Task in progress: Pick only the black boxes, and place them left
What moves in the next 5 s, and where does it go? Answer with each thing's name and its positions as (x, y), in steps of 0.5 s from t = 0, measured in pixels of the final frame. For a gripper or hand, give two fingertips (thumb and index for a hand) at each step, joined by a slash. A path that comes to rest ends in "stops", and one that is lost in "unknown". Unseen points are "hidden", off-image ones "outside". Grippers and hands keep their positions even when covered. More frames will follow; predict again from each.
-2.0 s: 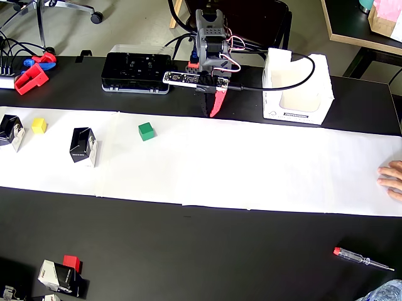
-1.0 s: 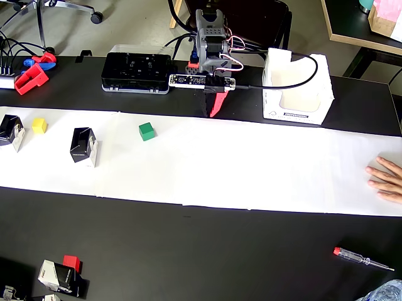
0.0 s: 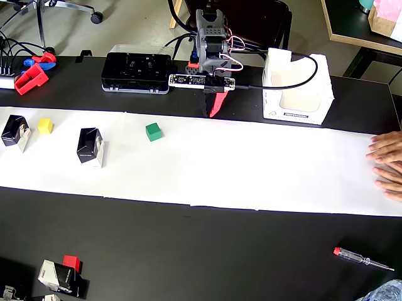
black and white box: (90, 148) (99, 149) (107, 149) (116, 150) (123, 151) (130, 152) (137, 152) (144, 153) (151, 154) (157, 156) (171, 153)
black and white box: (16, 134) (23, 134) (30, 134) (38, 135) (43, 136) (50, 137) (56, 137) (61, 137) (67, 138) (73, 139) (78, 139)
black and white box: hidden hidden hidden (1, 130) (3, 130) (5, 131) (8, 131) (12, 131) (17, 132) (21, 132) (26, 132)
green cube: (153, 132) (162, 133) (171, 134) (180, 134) (186, 135) (194, 136) (200, 136) (206, 137) (213, 137) (219, 138) (224, 139)
yellow cube: (45, 126) (53, 126) (60, 127) (68, 127) (73, 128) (80, 129) (86, 129) (91, 129) (97, 131) (103, 131) (108, 131)
orange cube: hidden hidden hidden (3, 164) (7, 166) (13, 167) (18, 167) (23, 168) (29, 168) (35, 169) (40, 170)
hand on the left: (384, 161)/(373, 169) (390, 167)/(383, 173) (395, 164)/(386, 173) (386, 168)/(378, 175) (391, 171)/(384, 175) (394, 170)/(387, 175) (384, 166)/(379, 170) (386, 169)/(378, 175) (389, 168)/(382, 172) (383, 167)/(377, 169) (385, 170)/(379, 172)
hand on the right: (391, 164)/(376, 161) (393, 167)/(373, 164) (397, 168)/(381, 166) (397, 170)/(383, 165) (399, 171)/(385, 167) (397, 171)/(381, 167) (396, 169)/(382, 164) (398, 169)/(382, 166) (396, 167)/(376, 165) (398, 167)/(381, 164) (400, 168)/(387, 164)
gripper: (208, 117)/(208, 117) (208, 117)/(208, 117) (210, 111)/(224, 112) (214, 92)/(254, 92) (200, 71)/(243, 75) (164, 81)/(213, 93) (138, 100)/(187, 115) (127, 122)/(175, 135) (131, 144)/(177, 154) (141, 165)/(179, 170) (157, 170)/(173, 171)

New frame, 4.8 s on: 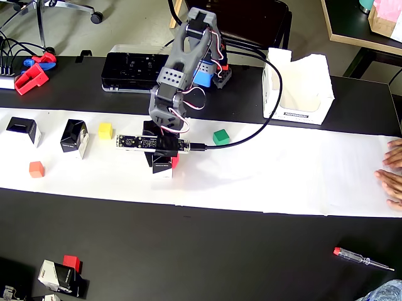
black and white box: (163, 157) (182, 147) (214, 125) (260, 85) (286, 56) (295, 54) (305, 75) (310, 83) stops
black and white box: (75, 139) (82, 140) (90, 140) (97, 141) (106, 142) (115, 143) (123, 143) (134, 145) (142, 145) (151, 146) (160, 147)
black and white box: (24, 132) (30, 133) (36, 133) (43, 134) (51, 134) (58, 135) (66, 136) (75, 137) (83, 138) (91, 139) (100, 139)
green cube: (221, 139) (229, 139) (236, 139) (244, 140) (254, 141) (262, 142) (270, 143) (280, 144) (288, 145) (296, 145) (305, 146)
yellow cube: (106, 131) (113, 131) (120, 132) (128, 133) (137, 134) (145, 135) (153, 135) (164, 136) (172, 137) (180, 138) (190, 139)
yellow cube: hidden hidden (2, 134) (7, 134) (14, 135) (21, 135) (28, 136) (36, 137) (43, 138) (50, 138) (58, 139)
orange cube: (37, 169) (43, 170) (50, 171) (58, 172) (67, 173) (75, 174) (83, 175) (93, 176) (101, 177) (109, 178) (119, 179)
hand on the left: (381, 171)/(375, 173) (390, 169)/(384, 171) (391, 167)/(385, 168) (384, 166)/(379, 168) (387, 169)/(381, 172) (388, 169)/(382, 172) (379, 172)/(373, 176) (387, 171)/(380, 174) (394, 171)/(378, 175) (399, 173)/(375, 178) (401, 175)/(382, 179)
hand on the right: (401, 169)/(389, 166) (400, 167)/(384, 162) (400, 166)/(382, 160) (401, 165)/(387, 159) (400, 164)/(383, 157) (399, 167)/(376, 162) (401, 166)/(385, 160) (400, 163)/(374, 153) (401, 165)/(373, 157) (401, 167)/(376, 161) (401, 164)/(375, 156)
gripper: (154, 171)/(172, 173) (166, 164)/(183, 166) (202, 143)/(219, 146) (257, 104)/(275, 101) (291, 68)/(307, 60) (290, 63)/(306, 59) (300, 73)/(319, 72) (301, 67)/(335, 63) (272, 74)/(317, 65) (223, 84)/(272, 83) (180, 84)/(229, 93)

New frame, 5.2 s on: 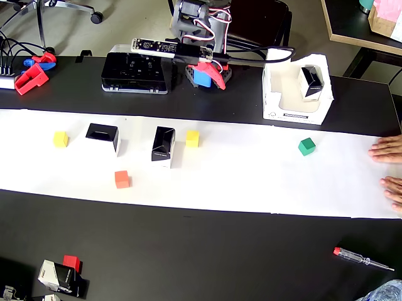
black and white box: (163, 147) (171, 148) (178, 149) (185, 149) (190, 150) (198, 152) (220, 157) (264, 155) (304, 108) (303, 74) (295, 75)
black and white box: (103, 140) (111, 140) (117, 141) (124, 142) (128, 142) (135, 143) (141, 144) (148, 144) (157, 145) (163, 145) (170, 146)
green cube: (307, 147) (314, 147) (320, 148) (326, 149) (330, 149) (337, 150) (342, 150) (347, 151) (354, 152) (359, 152) (365, 153)
yellow cube: (193, 139) (200, 140) (207, 140) (214, 141) (218, 142) (226, 142) (232, 143) (239, 144) (247, 144) (253, 144) (259, 145)
yellow cube: (61, 139) (68, 140) (73, 140) (80, 141) (84, 141) (91, 142) (96, 143) (102, 143) (111, 144) (116, 144) (123, 145)
orange cube: (122, 179) (130, 180) (137, 181) (144, 182) (149, 182) (157, 183) (163, 184) (170, 184) (179, 185) (185, 186) (193, 186)
hand on the left: (400, 174)/(386, 177) (400, 171)/(378, 174) (401, 172)/(377, 177) (401, 169)/(388, 172) (399, 171)/(374, 178) (401, 172)/(380, 177) (401, 172)/(386, 177) (399, 170)/(374, 176) (401, 173)/(380, 179) (400, 168)/(383, 170) (400, 171)/(379, 175)
hand on the right: (401, 166)/(372, 159) (401, 167)/(378, 161) (401, 164)/(377, 155) (401, 166)/(373, 159) (401, 166)/(377, 159) (401, 164)/(375, 155) (401, 166)/(378, 158) (401, 166)/(383, 159) (401, 159)/(381, 149) (401, 162)/(381, 153) (391, 166)/(377, 149)
gripper: (174, 92)/(222, 101) (166, 108)/(215, 118) (164, 122)/(212, 131) (169, 136)/(216, 143) (177, 147)/(223, 153) (191, 155)/(225, 161) (215, 162)/(229, 165) (258, 162)/(273, 164) (296, 115)/(310, 114) (297, 75)/(310, 73) (287, 64)/(304, 61)

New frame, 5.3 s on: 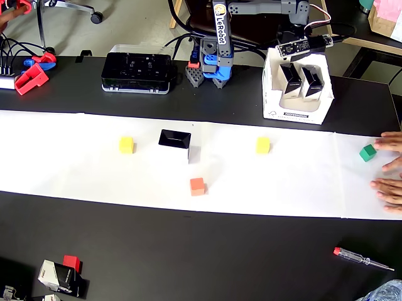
black and white box: (175, 146) (186, 147) (195, 148) (205, 148) (215, 149) (223, 150) (229, 151) (238, 148) (258, 142) (293, 116) (314, 72)
green cube: (368, 153) (369, 128) (369, 118) stops
yellow cube: (263, 145) (274, 146) (283, 147) (290, 147) (299, 148) (306, 148) (311, 149) (318, 149) (326, 150) (333, 150) (341, 151)
yellow cube: (127, 145) (138, 146) (146, 147) (155, 147) (165, 148) (172, 148) (178, 149) (186, 149) (195, 150) (204, 150) (212, 151)
orange cube: (197, 187) (210, 188) (219, 188) (228, 189) (239, 189) (246, 190) (252, 190) (260, 190) (269, 191) (278, 191) (287, 192)
hand on the left: (400, 175)/(376, 180) (401, 175)/(386, 179) (401, 171)/(389, 175) (397, 172)/(377, 179) (399, 175)/(375, 181) (401, 174)/(382, 179) (397, 176)/(377, 179) (398, 177)/(376, 181) (401, 175)/(384, 180) (399, 174)/(379, 177) (400, 176)/(376, 181)
hand on the right: (383, 169)/(374, 146) (374, 148)/(372, 136) (391, 157)/(373, 149) (401, 167)/(376, 160) (401, 167)/(374, 160) (401, 167)/(369, 161) (401, 168)/(370, 162) (401, 165)/(371, 158) (401, 165)/(371, 157) (401, 167)/(375, 160) (401, 166)/(377, 158)
gripper: (289, 60)/(322, 56) (308, 69)/(348, 65) (294, 91)/(334, 101) (274, 104)/(297, 128) (225, 109)/(225, 144) (217, 122)/(212, 153) (217, 135)/(209, 170) (234, 141)/(233, 169) (244, 141)/(244, 153) (284, 120)/(294, 127) (312, 72)/(326, 72)

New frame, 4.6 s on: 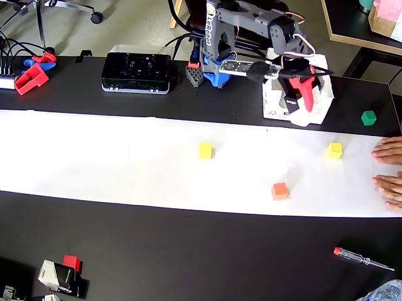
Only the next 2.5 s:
black and white box: (301, 108) (317, 63) (303, 74) (301, 95) (308, 96) (308, 96)
yellow cube: (335, 150) (342, 151) (349, 152) (356, 152) (362, 152) (368, 153)
yellow cube: (205, 150) (214, 151) (222, 152) (230, 152) (239, 152) (249, 153)
orange cube: (280, 191) (289, 192) (297, 193) (305, 193) (313, 193) (323, 194)
hand on the left: (398, 174)/(376, 177) (400, 177)/(376, 182) (401, 176)/(384, 181) (399, 173)/(376, 176) (398, 174)/(372, 180) (401, 176)/(382, 180)
hand on the right: (401, 167)/(376, 160) (401, 166)/(377, 157) (401, 168)/(372, 161) (401, 169)/(379, 162) (401, 166)/(386, 158) (401, 167)/(378, 161)
gripper: (292, 112)/(304, 117) (312, 67)/(326, 66) (298, 78)/(312, 80) (295, 89)/(317, 93) (303, 76)/(338, 61) (280, 75)/(310, 59)

